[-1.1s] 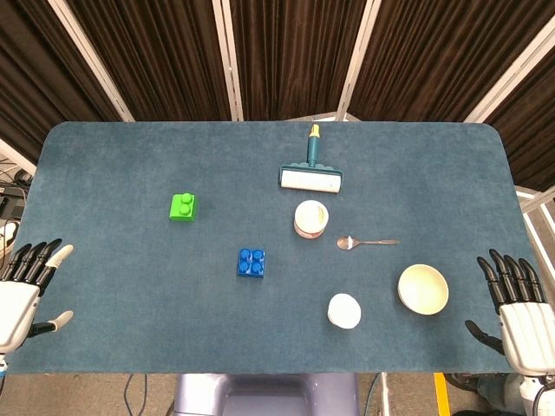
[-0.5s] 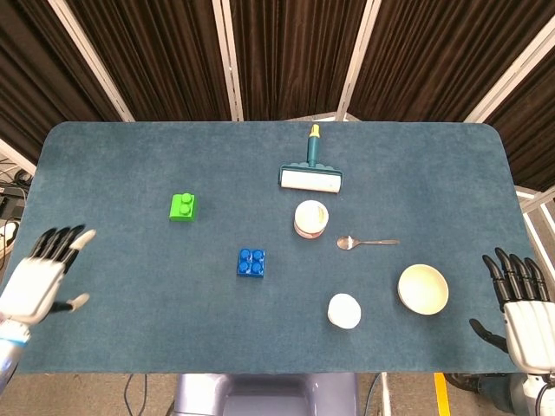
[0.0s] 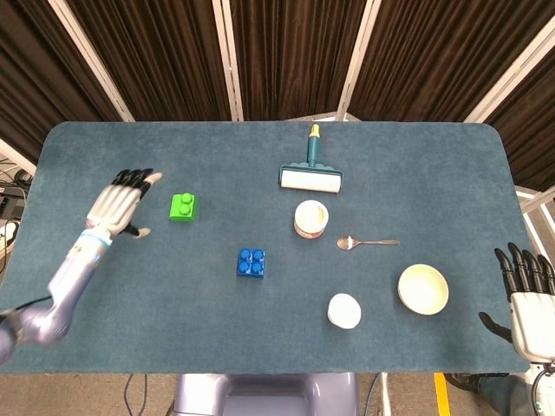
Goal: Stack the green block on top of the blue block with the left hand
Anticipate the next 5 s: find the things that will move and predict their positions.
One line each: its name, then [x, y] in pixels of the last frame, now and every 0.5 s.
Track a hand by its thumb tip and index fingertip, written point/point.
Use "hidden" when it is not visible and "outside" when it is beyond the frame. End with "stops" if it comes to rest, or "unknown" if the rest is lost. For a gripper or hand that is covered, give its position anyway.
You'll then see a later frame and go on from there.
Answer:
green block: [183, 207] [183, 207] [183, 207] [187, 209] [210, 227] [240, 251] [246, 256] [249, 258] stops
left robot hand: [148, 231]/[160, 175] [176, 223]/[187, 172] [177, 225]/[188, 181] [184, 224]/[191, 190] [206, 241]/[215, 210] [233, 266]/[249, 234] [238, 271]/[255, 240] [243, 272]/[257, 241] [246, 274]/[260, 243] [246, 272]/[263, 237] [240, 265]/[269, 212]

